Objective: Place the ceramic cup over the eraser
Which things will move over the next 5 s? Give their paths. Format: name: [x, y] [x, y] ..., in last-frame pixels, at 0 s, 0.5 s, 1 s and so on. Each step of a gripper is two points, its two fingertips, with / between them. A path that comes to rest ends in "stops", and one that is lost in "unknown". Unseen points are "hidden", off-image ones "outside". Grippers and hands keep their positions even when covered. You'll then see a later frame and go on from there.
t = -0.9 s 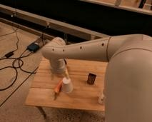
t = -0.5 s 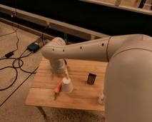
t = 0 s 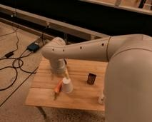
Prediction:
white ceramic cup: [67, 85] [67, 85] [67, 85] [67, 85] [67, 85] [67, 85] [67, 85] [67, 85] [67, 85] [69, 80] [74, 73]
robot's right gripper: [54, 81]/[68, 79] [54, 81]/[68, 79] [54, 81]/[68, 79] [54, 81]/[68, 79] [57, 80]/[71, 79] [59, 81]/[72, 80] [59, 82]/[73, 81] [62, 84]/[71, 83] [66, 83]/[67, 83] [69, 77]/[70, 77] [76, 70]/[77, 70]

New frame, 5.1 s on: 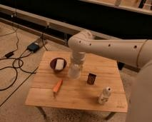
white ceramic cup: [75, 72] [79, 72] [84, 72] [89, 73] [91, 73] [92, 74] [92, 75] [90, 77] [89, 78] [89, 79] [89, 80]
robot's right gripper: [76, 69]/[77, 69] [82, 67]/[83, 68] [87, 68]/[88, 69] [92, 70]/[93, 70] [93, 70]/[94, 70] [94, 71]/[95, 71] [93, 72]/[94, 72] [91, 75]/[92, 75] [90, 75]/[91, 75] [86, 76]/[96, 78] [83, 75]/[99, 79]

